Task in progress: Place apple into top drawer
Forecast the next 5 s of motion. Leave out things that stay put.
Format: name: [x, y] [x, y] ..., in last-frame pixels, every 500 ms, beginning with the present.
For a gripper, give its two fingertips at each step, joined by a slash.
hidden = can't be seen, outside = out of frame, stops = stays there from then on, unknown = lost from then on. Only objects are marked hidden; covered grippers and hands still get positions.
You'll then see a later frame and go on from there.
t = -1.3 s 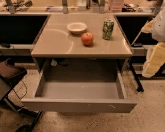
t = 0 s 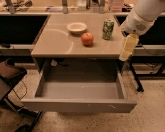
red apple: [87, 39] [87, 39] [87, 39] [87, 39] [82, 39] stops
robot gripper: [120, 28]/[122, 60] [114, 29]/[117, 57] [107, 29]/[111, 55] [98, 30]/[104, 53] [84, 31]/[92, 51] [84, 26]/[91, 47] [85, 25]/[90, 46] [84, 26]/[88, 47] [81, 31]/[85, 49] [80, 32]/[84, 49] [80, 34]/[81, 46]

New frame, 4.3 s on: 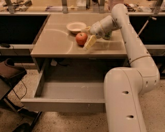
red apple: [82, 39] [82, 40] [88, 37] [99, 33] [109, 29] [119, 40] [118, 48] [111, 58] [102, 74] [99, 84] [98, 87]
robot gripper: [81, 31]/[85, 49] [80, 33]/[82, 47] [86, 31]/[87, 44] [96, 27]/[96, 41] [106, 22]/[105, 38] [116, 33]/[116, 50] [115, 41]/[115, 58] [109, 52]/[108, 67] [101, 67]/[101, 81] [97, 78]/[99, 92] [96, 81]/[98, 95]

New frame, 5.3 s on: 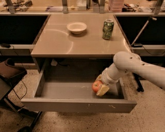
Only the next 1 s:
robot gripper: [96, 81]/[98, 95] [96, 78]/[99, 95] [97, 72]/[101, 97]

